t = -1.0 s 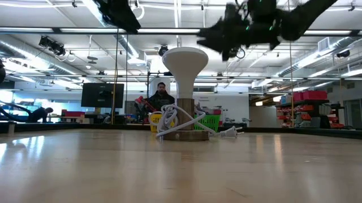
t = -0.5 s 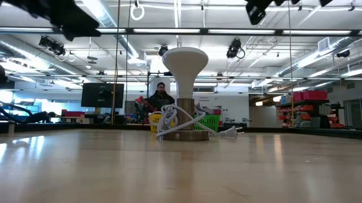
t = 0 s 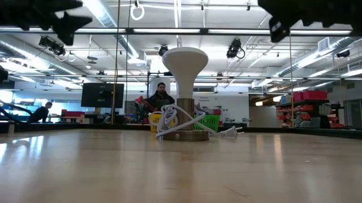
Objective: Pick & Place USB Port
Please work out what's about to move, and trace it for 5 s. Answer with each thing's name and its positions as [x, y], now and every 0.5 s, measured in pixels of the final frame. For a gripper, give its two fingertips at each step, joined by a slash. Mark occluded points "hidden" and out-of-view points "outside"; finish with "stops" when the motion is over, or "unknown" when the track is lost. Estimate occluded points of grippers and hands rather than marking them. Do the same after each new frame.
robot's left gripper: [92, 22]/[82, 7] [98, 60]/[90, 53] [98, 61]/[91, 54] [99, 56]/[91, 48] [99, 48]/[91, 39] stops
robot's right gripper: outside/[257, 5] [280, 51]/[275, 55] [272, 62]/[269, 66] [275, 49]/[272, 53] [287, 2]/[283, 9] outside outside [294, 5]/[290, 11] [284, 49]/[282, 53] stops

